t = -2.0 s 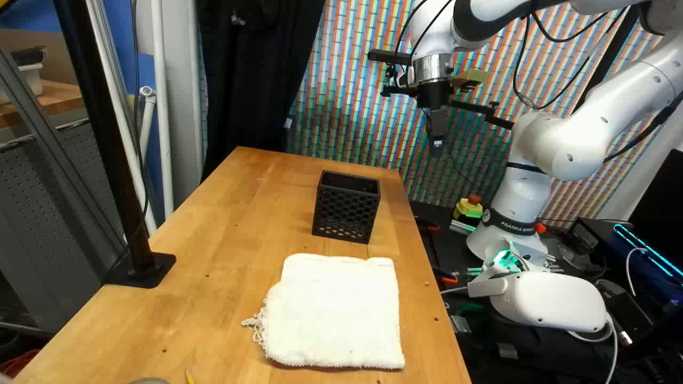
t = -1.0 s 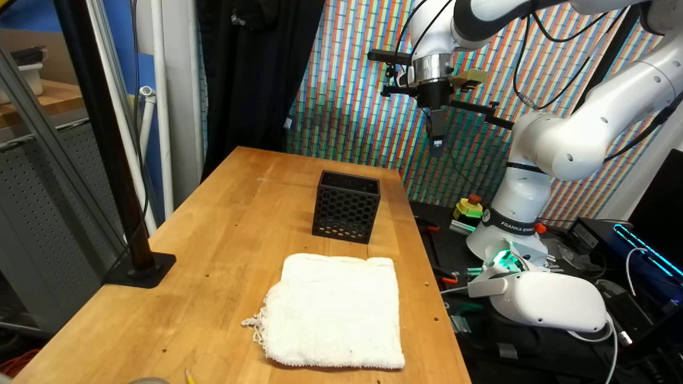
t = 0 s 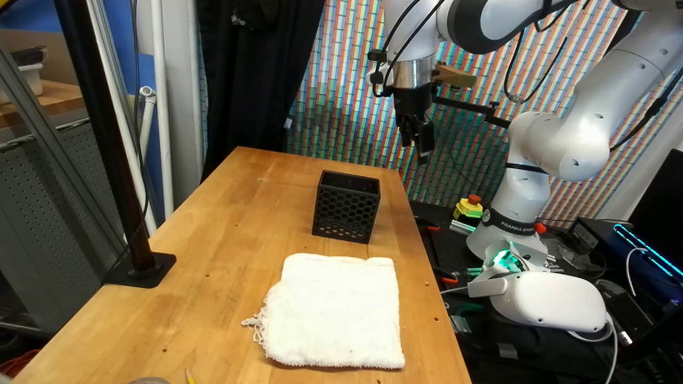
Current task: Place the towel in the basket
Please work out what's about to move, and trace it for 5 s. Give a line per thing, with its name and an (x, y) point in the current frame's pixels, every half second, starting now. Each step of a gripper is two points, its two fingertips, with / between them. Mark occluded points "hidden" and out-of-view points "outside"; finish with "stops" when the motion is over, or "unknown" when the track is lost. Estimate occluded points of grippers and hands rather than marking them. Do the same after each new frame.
white towel: (334, 313) (334, 313) (334, 313) (334, 313) (334, 313) (334, 313) (334, 313) (332, 308) (325, 296) (322, 273) (325, 239)
gripper: (406, 146)/(421, 163) (366, 130)/(389, 154) (329, 140)/(363, 169) (319, 141)/(356, 170) (316, 155)/(356, 183) (296, 221)/(344, 241) (308, 297)/(361, 304) (314, 317)/(365, 317) (305, 295)/(342, 297) (311, 290)/(322, 291) (305, 258)/(314, 260)

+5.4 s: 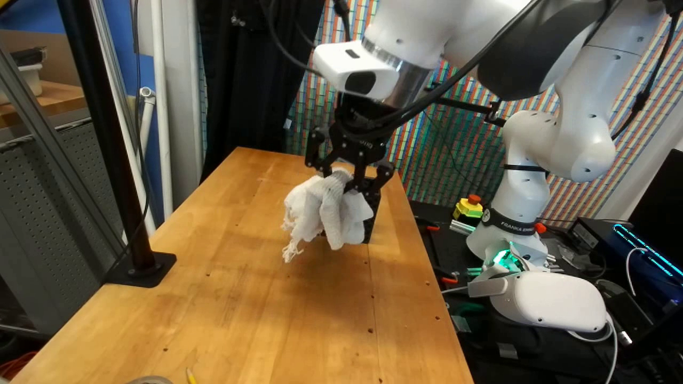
white towel: (327, 211) (367, 168) (363, 166) (353, 182) (361, 189) (371, 194) (364, 196) (350, 194) (343, 191) stops
black mesh basket: (346, 207) (346, 207) (346, 207) (347, 208) (357, 212) (365, 216) (358, 215) (345, 213) (337, 214) stops
gripper: (326, 192)/(334, 197) (364, 149)/(370, 154) (356, 150)/(362, 154) (335, 173)/(341, 176) (352, 187)/(359, 189) (368, 194)/(375, 195) (363, 208)/(369, 208) (346, 208)/(358, 207) (323, 183)/(359, 185) (327, 156)/(367, 163) (334, 162)/(350, 165)

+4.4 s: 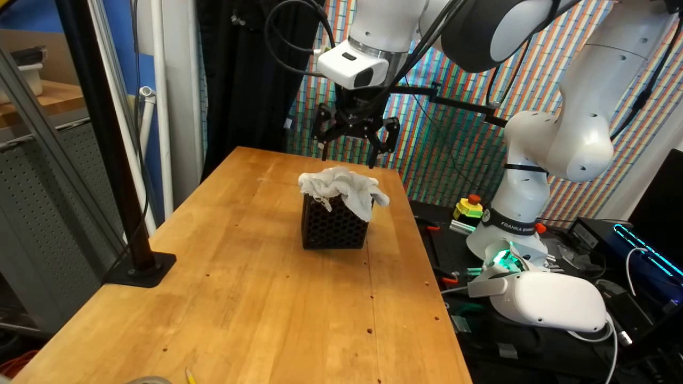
gripper: (324, 158)/(367, 165) (333, 159)/(354, 164) (333, 177)/(334, 177) (334, 199)/(335, 200) (330, 213)/(332, 213) (328, 213)/(330, 213) (314, 205)/(332, 207) (308, 182)/(351, 189) (321, 173)/(348, 179) (338, 184)/(340, 184) (335, 194)/(337, 195)

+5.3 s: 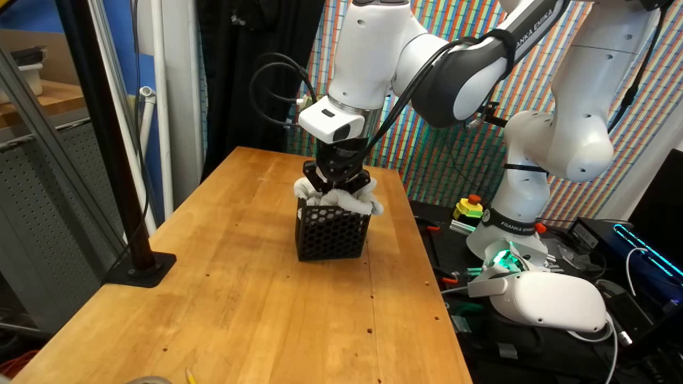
white towel: (337, 197) (336, 198) (334, 197) (328, 196) (322, 194) (317, 193) stops
black mesh basket: (332, 223) (331, 222) (329, 221) (324, 219) (318, 217) (313, 217) (309, 217) stops
gripper: (327, 206)/(329, 206) (321, 212)/(323, 212) (318, 213)/(320, 213) (313, 212)/(316, 212) (308, 211)/(311, 211) (300, 211)/(302, 211) (298, 205)/(300, 206) (303, 172)/(328, 177) (324, 161)/(325, 162) (312, 166)/(314, 166) (299, 188)/(302, 188)

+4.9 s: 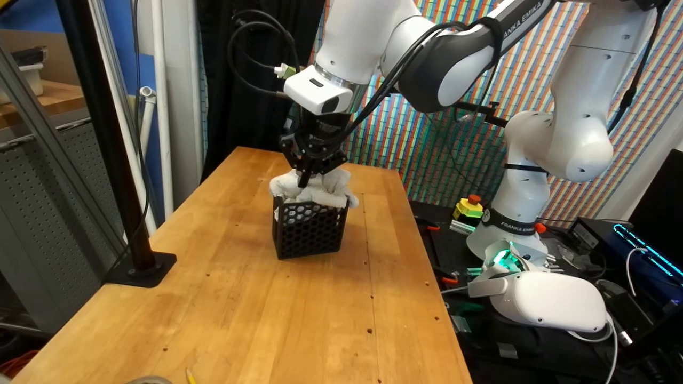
gripper: (299, 183)/(302, 183) (303, 212)/(306, 212) (299, 220)/(302, 220) (299, 215)/(301, 216) (315, 196)/(317, 197) (338, 160)/(340, 161) (346, 155)/(348, 155) (340, 167)/(342, 167) (324, 178)/(326, 179) (331, 166)/(334, 167) (340, 156)/(343, 157)

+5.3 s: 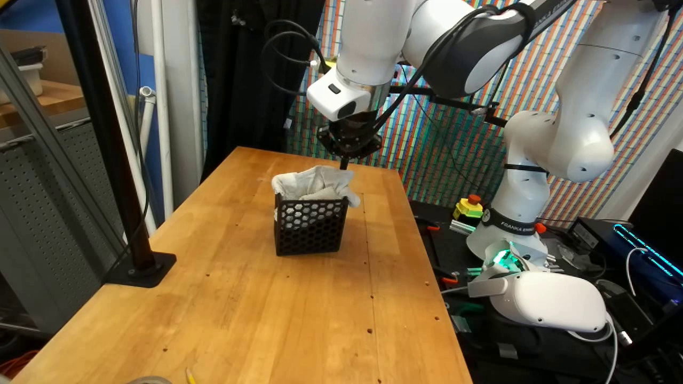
white towel: (314, 195) (313, 196) (309, 199) (305, 198) (301, 204) (301, 206) (305, 207) (306, 201) stops
gripper: (341, 165)/(343, 166) (327, 180)/(329, 181) (312, 196)/(315, 196) (303, 194)/(305, 194) (297, 220)/(299, 220) (298, 221)/(300, 221) (302, 217)/(304, 217) (316, 188)/(318, 188) (328, 159)/(330, 160) (332, 156)/(334, 157) (326, 166)/(328, 167)

